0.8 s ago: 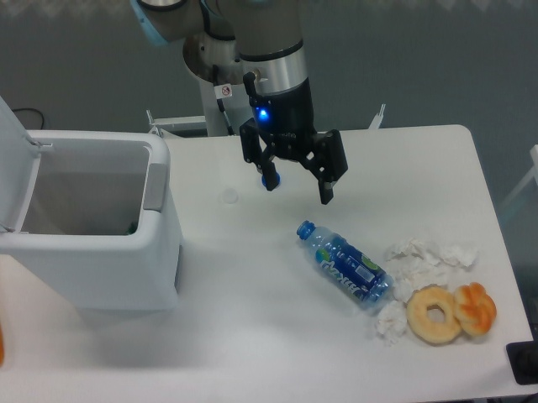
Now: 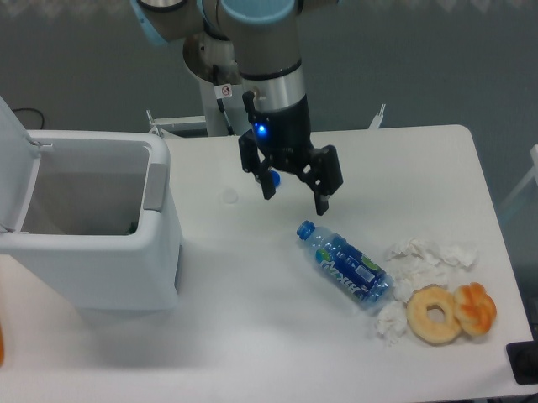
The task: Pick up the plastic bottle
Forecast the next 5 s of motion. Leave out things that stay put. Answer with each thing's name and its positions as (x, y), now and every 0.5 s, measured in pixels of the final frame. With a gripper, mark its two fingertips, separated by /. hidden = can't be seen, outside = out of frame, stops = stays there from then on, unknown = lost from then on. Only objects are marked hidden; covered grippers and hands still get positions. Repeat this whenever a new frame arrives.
gripper: (322, 211)/(274, 197) (305, 224)/(261, 206) (315, 232)/(265, 222) (335, 225)/(284, 235) (358, 243)/(317, 266) (385, 248)/(348, 274) (392, 262)/(359, 289) (393, 268)/(361, 296) (394, 272)/(361, 299) (390, 273)/(358, 301) (390, 275)/(357, 302)

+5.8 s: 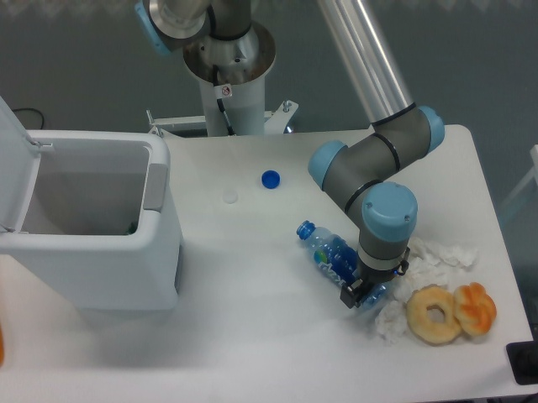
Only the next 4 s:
blue plastic bottle: (346, 266) (346, 266) (346, 265) (347, 263) (349, 257) (344, 249) (315, 242) (287, 234) (265, 228)
gripper: (388, 277)/(358, 302) (387, 279)/(359, 303) (385, 281)/(359, 302) (389, 280)/(362, 302) (400, 276)/(371, 299) (388, 272)/(349, 289) (348, 262)/(300, 263) (282, 266)/(238, 252) (271, 262)/(230, 245)

